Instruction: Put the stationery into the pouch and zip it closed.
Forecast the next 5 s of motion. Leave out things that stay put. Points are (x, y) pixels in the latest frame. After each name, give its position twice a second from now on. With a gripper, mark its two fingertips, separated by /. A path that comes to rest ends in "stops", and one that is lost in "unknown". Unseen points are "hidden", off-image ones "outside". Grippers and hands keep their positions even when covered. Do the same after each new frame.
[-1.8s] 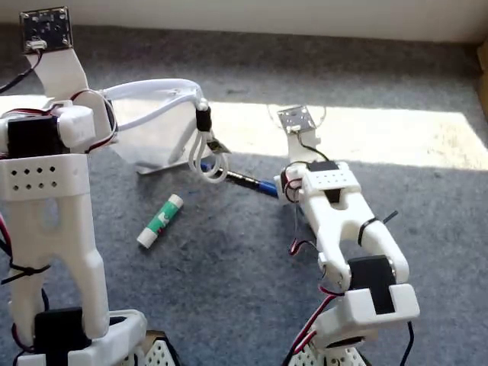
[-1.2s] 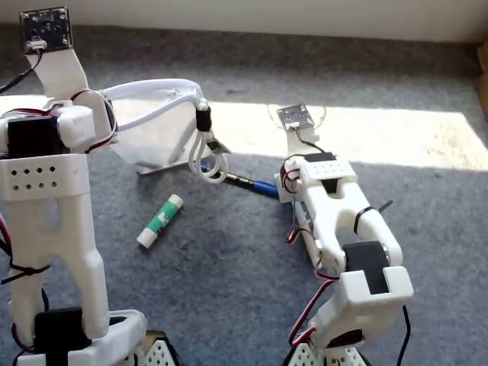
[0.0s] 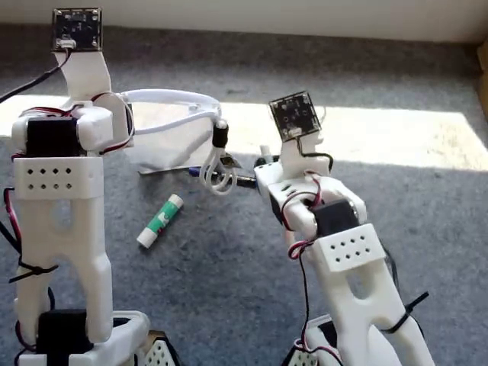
translucent white zipper pouch: (169, 130) (169, 130) (169, 130) (169, 130) (169, 130) (169, 130) (169, 130) (169, 130) (163, 128) (157, 127) (154, 128)
white pen: (278, 196) (237, 178) (204, 146) (190, 120) (177, 94) (171, 111) (165, 128) (159, 145) (152, 147) (146, 149) hidden
left gripper: (114, 133)/(121, 131) (114, 133)/(121, 131) (114, 133)/(121, 131) (114, 133)/(121, 131) (114, 133)/(121, 131) (114, 133)/(121, 131) (114, 133)/(121, 131) (114, 133)/(121, 131) (107, 132)/(115, 131) (100, 132)/(108, 130) (98, 135)/(105, 133)
right gripper: (258, 161)/(274, 156) (216, 153)/(232, 149) (185, 126)/(202, 119) (178, 100)/(200, 91) (170, 73)/(197, 64) (167, 69)/(194, 57) (165, 64)/(190, 49) (162, 59)/(187, 42) (188, 63)/(214, 49) (214, 67)/(242, 56) (230, 93)/(256, 83)

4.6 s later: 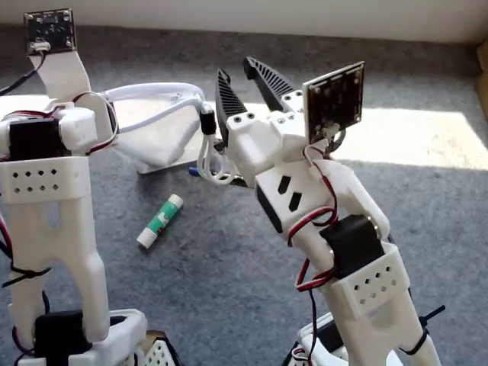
left gripper: (99, 132)/(107, 130) (97, 135)/(105, 134) (95, 138)/(103, 137) stops
right gripper: (220, 68)/(247, 58) (232, 99)/(258, 90) (245, 130)/(270, 122) (254, 159)/(278, 151) (249, 183)/(270, 171) (250, 190)/(267, 175) (264, 193)/(277, 175) (271, 188)/(285, 174) (271, 188)/(287, 174) (265, 188)/(280, 174) (263, 189)/(277, 175)

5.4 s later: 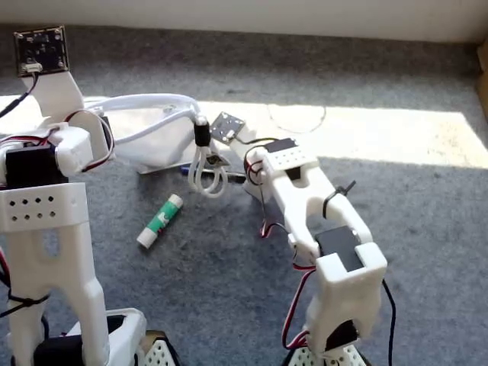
blue and black marker: (229, 177) (233, 187) (255, 194) (285, 204) (309, 212) (315, 214) hidden (312, 209) (312, 209) (312, 209) (319, 210)
right gripper: (256, 188)/(266, 178) (264, 204)/(271, 196) (287, 216)/(294, 207) (308, 227)/(315, 219) (319, 231)/(332, 223) (308, 218)/(327, 208) (292, 201)/(313, 191) (286, 189)/(305, 180) (288, 192)/(305, 183) (293, 194)/(303, 186) (294, 178)/(304, 172)

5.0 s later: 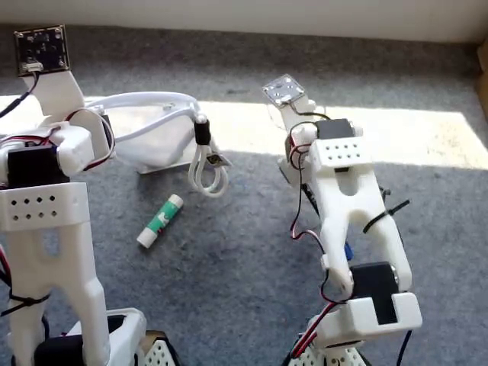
blue and black marker: (319, 210) (313, 210) (274, 191) (213, 145) (181, 111) (149, 76) (138, 71) (143, 84) (146, 96) (147, 108) (149, 116)
right gripper: (294, 178)/(304, 172) (287, 168)/(298, 162) (243, 150)/(260, 143) (185, 111)/(203, 103) (154, 76)/(172, 68) (124, 41)/(141, 34) (120, 43)/(136, 35) (135, 70)/(149, 61) (146, 93)/(159, 83) (142, 103)/(154, 93) (141, 109)/(153, 98)

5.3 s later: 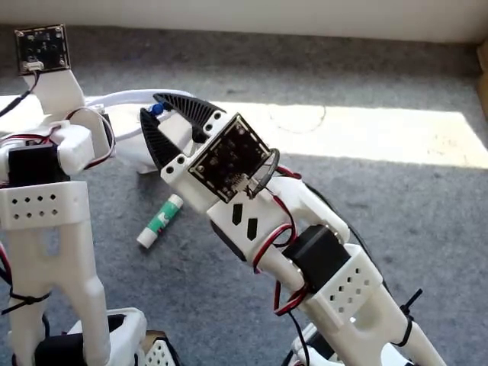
translucent white zipper pouch: (149, 129) (148, 129) (140, 126) (126, 121) (119, 120) (113, 118) (106, 116) (104, 115) (107, 116) (121, 119) (127, 122)
blue and black marker: (149, 116) (154, 128) (147, 133) (131, 127) (125, 124) (117, 122) (110, 119) (109, 119) (112, 120) (126, 125) (132, 127)
green and white glue stick: (160, 221) (160, 221) (160, 221) (160, 221) (160, 221) (159, 222) (159, 222) (177, 224) (202, 225) (235, 217) (243, 216)
left gripper: (94, 140)/(101, 139) (93, 140)/(100, 139) (80, 142)/(87, 140) (59, 144)/(66, 141) (53, 144)/(61, 142) (48, 145)/(55, 142) (42, 145)/(50, 142) (41, 145)/(49, 142) (45, 144)/(53, 141) (64, 140)/(72, 137) (73, 138)/(81, 137)
right gripper: (143, 109)/(155, 95) (161, 141)/(177, 125) (176, 172)/(195, 156) (179, 193)/(201, 182) (171, 199)/(195, 195) (165, 203)/(187, 203) (159, 207)/(179, 211) (178, 207)/(195, 214) (203, 207)/(218, 214) (230, 204)/(247, 207) (236, 203)/(253, 204)

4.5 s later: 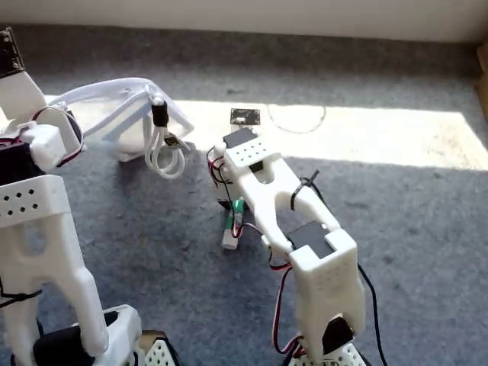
translucent white zipper pouch: (121, 119) (127, 122) (133, 125) stops
blue and black marker: (126, 125) (132, 127) (139, 129) stops
green and white glue stick: (235, 217) (243, 216) (251, 214) (253, 205) (254, 195) (242, 178) (210, 152) (175, 117) (159, 93) (147, 85) (141, 96)
left gripper: (64, 140)/(72, 137) (73, 138)/(81, 137) (82, 137)/(90, 136) stops
right gripper: (230, 204)/(247, 207) (236, 203)/(253, 204) (242, 202)/(260, 201) (244, 189)/(262, 188) (245, 173)/(264, 172) (231, 152)/(252, 149) (194, 120)/(219, 114) (158, 88)/(187, 79) (144, 65)/(173, 56) (135, 61)/(161, 51) (126, 75)/(151, 64)

